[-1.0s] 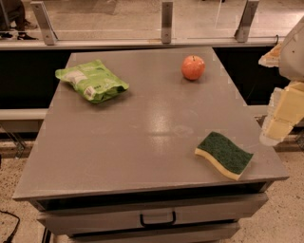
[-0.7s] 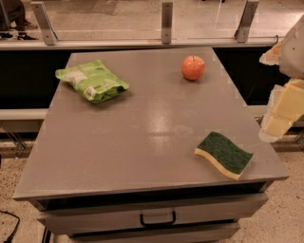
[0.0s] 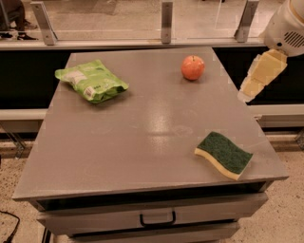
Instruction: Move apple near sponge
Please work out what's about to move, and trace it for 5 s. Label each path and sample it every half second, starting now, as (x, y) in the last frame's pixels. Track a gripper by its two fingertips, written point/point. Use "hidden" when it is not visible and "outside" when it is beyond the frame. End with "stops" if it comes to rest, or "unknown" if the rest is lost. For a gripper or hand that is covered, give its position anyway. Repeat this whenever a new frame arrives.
red apple: (193, 68) (193, 68) (193, 68) (193, 68) (193, 68) (193, 68) (193, 67) (194, 65) (194, 62) (193, 73) (190, 90)
robot gripper with yellow fingers: (243, 98)/(260, 37) (224, 79)/(241, 40) (210, 72)/(226, 44) (199, 71)/(212, 50) (187, 70)/(198, 55) (183, 72)/(190, 59) (184, 71)/(189, 61) (186, 70)/(190, 60) (188, 69)/(191, 57) (186, 82)/(189, 69) (183, 99)/(186, 85)

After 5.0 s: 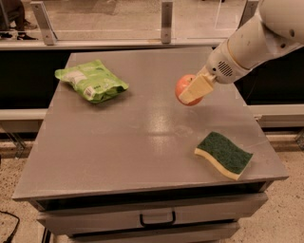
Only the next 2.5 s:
red apple: (190, 90) (187, 102) (187, 110) (190, 117) (192, 121) (192, 123)
robot gripper with yellow fingers: (183, 99)/(186, 85) (180, 111)/(183, 96) (180, 120)/(184, 104) (182, 127)/(186, 111) (183, 131)/(187, 115) (184, 133)/(188, 117)

